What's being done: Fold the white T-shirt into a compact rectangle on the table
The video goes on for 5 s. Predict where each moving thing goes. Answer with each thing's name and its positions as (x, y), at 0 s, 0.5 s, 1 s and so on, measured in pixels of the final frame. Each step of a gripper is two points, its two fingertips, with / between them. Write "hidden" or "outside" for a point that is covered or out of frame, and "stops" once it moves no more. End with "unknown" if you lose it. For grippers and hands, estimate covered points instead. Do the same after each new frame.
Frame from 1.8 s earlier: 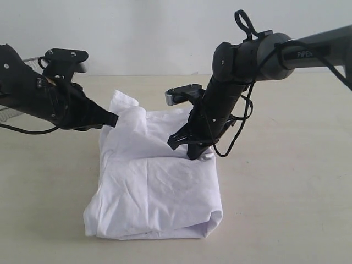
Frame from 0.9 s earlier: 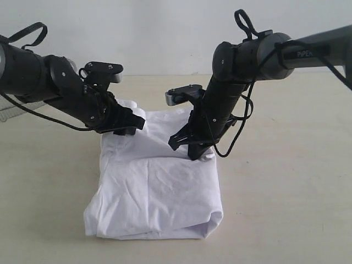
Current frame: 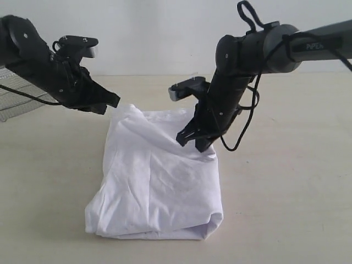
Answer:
white T-shirt: (158, 176) (158, 176) (158, 176) (161, 172) (164, 169) stops
robot's left gripper: (104, 110)/(105, 111) (161, 186)/(163, 187) (132, 236)/(134, 236) (134, 214)/(136, 215) (149, 140)/(151, 141) (132, 129)/(133, 129) (130, 136)/(132, 137) (126, 135)/(128, 135) (121, 89)/(123, 89) (136, 145)/(138, 145) (109, 138)/(111, 139)
robot's right gripper: (199, 150)/(199, 150) (199, 118)/(199, 118) (194, 129)/(194, 129) (206, 116)/(206, 116) (210, 101)/(210, 101) (208, 174)/(208, 174) (216, 204)/(216, 204) (224, 218)/(224, 218) (212, 121)/(212, 121) (201, 145)/(201, 145) (235, 128)/(235, 128)

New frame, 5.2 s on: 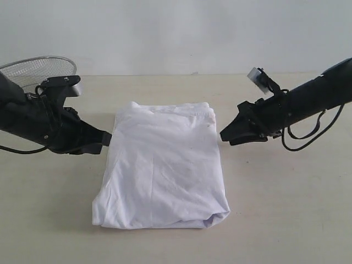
white T-shirt: (163, 169) (163, 169) (162, 169) (188, 152) (213, 134) (225, 125) (236, 116) (243, 112) stops
robot's left gripper: (99, 148)/(101, 148) (100, 147)/(102, 147) (101, 148)/(103, 148) (101, 148)/(103, 148) (101, 148)/(103, 148) (101, 148)/(103, 148) (102, 148)/(103, 149) (102, 148)/(103, 149) (102, 148)/(103, 148) (100, 146)/(102, 146) (79, 114)/(82, 114)
robot's right gripper: (223, 138)/(229, 141) (205, 121)/(222, 128) (196, 134)/(196, 135) (216, 123)/(217, 124) (240, 98)/(241, 98) (248, 88)/(249, 88) (265, 90)/(266, 90) (271, 89)/(272, 89) (269, 88)/(272, 88) (269, 67)/(291, 66) (285, 63)/(285, 63)

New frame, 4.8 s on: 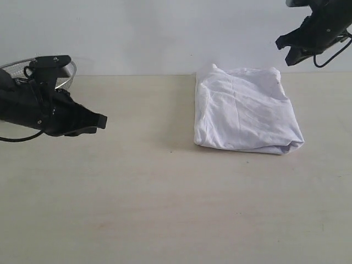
robot's left gripper: (94, 126)/(96, 126) (33, 131)/(35, 131) outside/(0, 160) outside stops
robot's right gripper: (288, 63)/(288, 63) (265, 63)/(265, 63) (272, 130)/(272, 130) (273, 137)/(273, 137) (277, 132)/(277, 132) outside outside outside outside outside outside

